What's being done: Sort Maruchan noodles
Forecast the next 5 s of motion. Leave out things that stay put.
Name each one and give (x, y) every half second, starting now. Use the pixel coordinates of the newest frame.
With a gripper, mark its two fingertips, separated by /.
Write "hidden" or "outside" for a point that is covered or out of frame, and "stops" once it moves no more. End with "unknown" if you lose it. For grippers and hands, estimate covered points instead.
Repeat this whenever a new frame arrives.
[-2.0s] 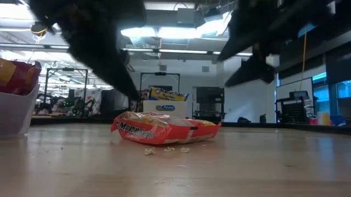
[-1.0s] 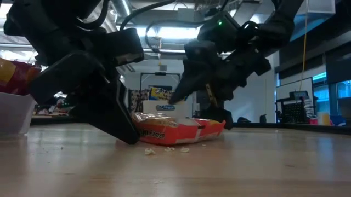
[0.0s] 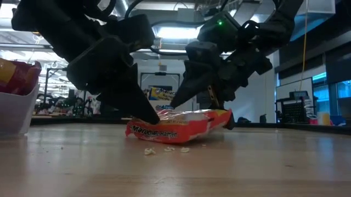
red Maruchan ramen packet: (177, 126) (177, 124) (184, 108) (296, 19) hidden hidden hidden hidden hidden hidden hidden
robot's left gripper: (148, 129)/(149, 132) (148, 129)/(149, 132) (134, 101)/(131, 100) (128, 88)/(123, 87) (131, 86)/(128, 85) (136, 88)/(134, 86) (137, 87)/(135, 86) (137, 87)/(135, 86) (137, 87)/(135, 86) (139, 81)/(137, 78) (137, 39)/(134, 34)
robot's right gripper: (171, 102)/(186, 132) (162, 103)/(175, 133) (172, 99)/(175, 110) (293, 4)/(286, 26) outside outside outside outside outside outside outside/(341, 15)

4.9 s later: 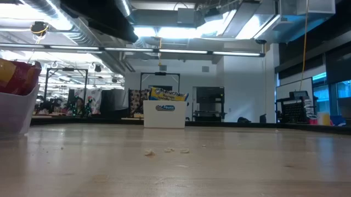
robot's left gripper: (139, 39)/(135, 32) (133, 53)/(133, 53) (127, 49)/(127, 49) (113, 36)/(113, 36) (102, 46)/(102, 46) (97, 49)/(97, 49) (97, 55)/(96, 54) stops
robot's right gripper: outside (264, 37)/(257, 51) (240, 42)/(237, 48) (259, 40)/(258, 41) (270, 45)/(270, 46) (274, 53)/(273, 54) stops

